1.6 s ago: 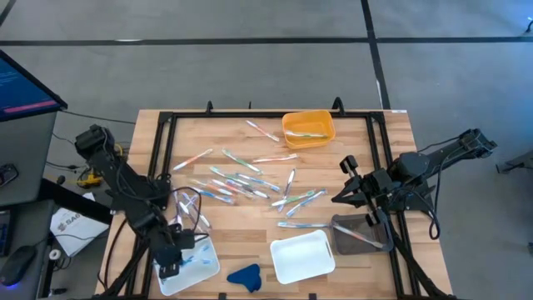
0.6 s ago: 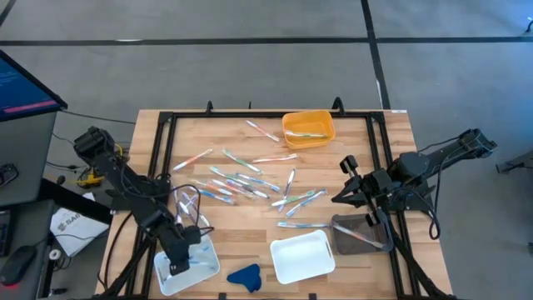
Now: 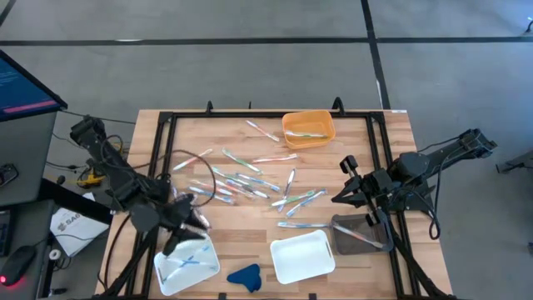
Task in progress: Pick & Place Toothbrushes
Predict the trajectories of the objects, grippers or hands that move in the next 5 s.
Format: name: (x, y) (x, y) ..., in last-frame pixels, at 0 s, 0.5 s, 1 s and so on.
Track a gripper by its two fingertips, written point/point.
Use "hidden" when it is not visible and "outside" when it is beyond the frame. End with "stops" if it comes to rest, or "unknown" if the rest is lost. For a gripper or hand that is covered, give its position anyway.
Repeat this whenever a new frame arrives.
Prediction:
robot's left gripper: (208, 229)/(206, 237) (227, 195)/(228, 202) (250, 177)/(252, 183) (247, 129)/(252, 134) (258, 145)/(259, 152) (250, 169)/(250, 174) (236, 180)/(237, 185) (205, 202)/(207, 206) (198, 214)/(202, 217) (196, 214)/(201, 217) (201, 205)/(201, 211)
robot's right gripper: (332, 200)/(332, 200) (328, 190)/(328, 190) (307, 171)/(307, 171) (297, 155)/(297, 155) (298, 140)/(298, 140) (298, 138)/(298, 138) (300, 136)/(300, 136) (301, 134)/(301, 134) stops

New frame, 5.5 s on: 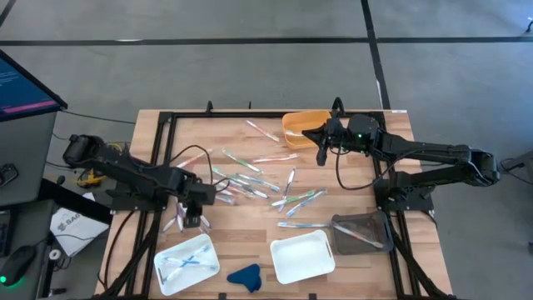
purple toothbrush: (197, 210) (197, 210) (198, 211) (211, 200) (231, 192) (245, 198) (259, 206) (267, 209) (275, 205) (282, 197) (286, 192)
purple toothbrush: (193, 219) (193, 219) (196, 223) (207, 234) (210, 237) stops
purple toothbrush: (178, 210) (178, 210) (177, 212) (171, 222) stops
purple toothbrush: (181, 212) (181, 212) (180, 215) (183, 227) stops
robot's left gripper: (201, 209)/(200, 215) (201, 210)/(200, 216) (202, 211)/(201, 218) (211, 205)/(211, 206) (233, 189)/(233, 189) (252, 194)/(252, 195) (264, 206)/(263, 207) (273, 211)/(273, 212) (279, 196)/(278, 197) (287, 195)/(287, 196) (290, 189)/(290, 190)
robot's right gripper: (302, 132)/(302, 132) (302, 132)/(302, 132) (302, 132)/(302, 132) (302, 132)/(302, 132) (302, 132)/(302, 132) (300, 138)/(300, 138) (297, 159)/(297, 159) (299, 189)/(298, 187) (302, 201)/(297, 188) (290, 200)/(286, 186) (290, 198)/(286, 186)

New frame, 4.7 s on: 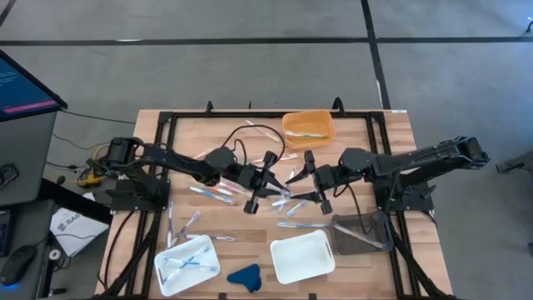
purple toothbrush: (284, 195) (287, 191) (287, 188) (288, 187) (283, 200) (282, 222) (291, 246) (296, 249) (301, 248) stops
robot's left gripper: (289, 193)/(288, 194) (291, 187)/(290, 188) (291, 185)/(291, 186) (290, 180)/(288, 187) (258, 146)/(261, 155) (254, 147)/(257, 155) (253, 168)/(255, 177) (250, 178)/(251, 188) stops
robot's right gripper: (290, 198)/(286, 185) (290, 198)/(286, 187) (288, 191)/(286, 185) (288, 185)/(288, 184) (287, 191)/(287, 190) (282, 226)/(282, 226) (293, 250)/(293, 249) (299, 249)/(299, 248) (306, 252)/(306, 250) (306, 249)/(306, 247) (306, 257)/(306, 255)

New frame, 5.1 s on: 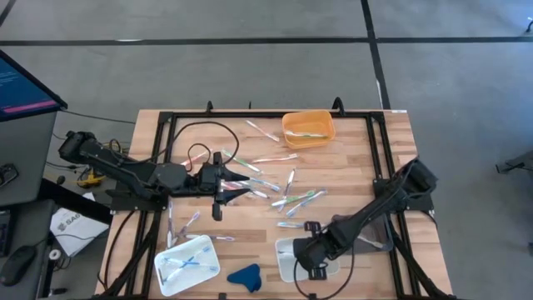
white plastic tray: (307, 258) (306, 257) (306, 255) (305, 254) (305, 254) (305, 253) (305, 251) stops
robot's right gripper: (305, 257)/(305, 255) (303, 258)/(303, 252) (297, 253)/(298, 244) (294, 252)/(294, 248) (285, 254)/(285, 254) (283, 257)/(283, 257) (283, 249)/(283, 249) (281, 247)/(281, 247) (284, 243)/(284, 243) (283, 243)/(283, 243) (272, 236)/(272, 236)

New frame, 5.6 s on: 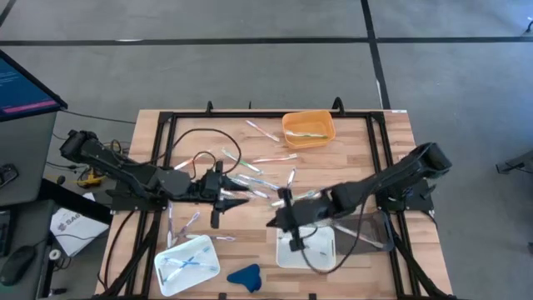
purple toothbrush: (211, 238) (211, 238) (211, 238) (211, 238) (210, 237) (210, 236) (210, 235) (211, 231) (214, 225) (226, 217) (247, 212)
robot's left gripper: (250, 190)/(249, 200) (253, 197)/(253, 206) (242, 192)/(243, 197) (239, 219)/(240, 222) (229, 231)/(229, 231) (223, 239)/(223, 240) (220, 238)/(220, 245) (222, 227)/(222, 233) (224, 224)/(224, 225) (235, 208)/(235, 208) (259, 210)/(259, 210)
robot's right gripper: (267, 227)/(267, 227) (275, 216)/(275, 216) (305, 190)/(305, 190) (327, 189)/(327, 189) (326, 196)/(326, 196) stops

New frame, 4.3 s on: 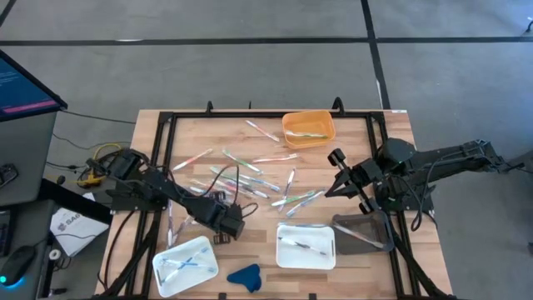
purple toothbrush: (215, 222) (238, 211) (257, 218) (265, 227) (263, 231) (265, 225) (268, 219) (271, 215) (272, 216) (272, 213) (274, 210)
robot's left gripper: (226, 216)/(226, 216) (246, 207)/(246, 208) (267, 215)/(267, 215) (269, 229)/(269, 229) (266, 231)/(266, 231) (267, 229)/(267, 229) (270, 218)/(270, 218) (271, 215)/(271, 215) (272, 211)/(272, 211) (273, 212)/(273, 212) (274, 208)/(274, 208)
robot's right gripper: (325, 195)/(325, 195) (324, 196)/(324, 196) (323, 210)/(321, 207) (308, 217)/(303, 207) (284, 232)/(276, 215) (278, 238)/(270, 221) (276, 235)/(270, 222) (274, 230)/(271, 223) (274, 230)/(271, 223) (270, 220)/(268, 212) (269, 216)/(269, 215)

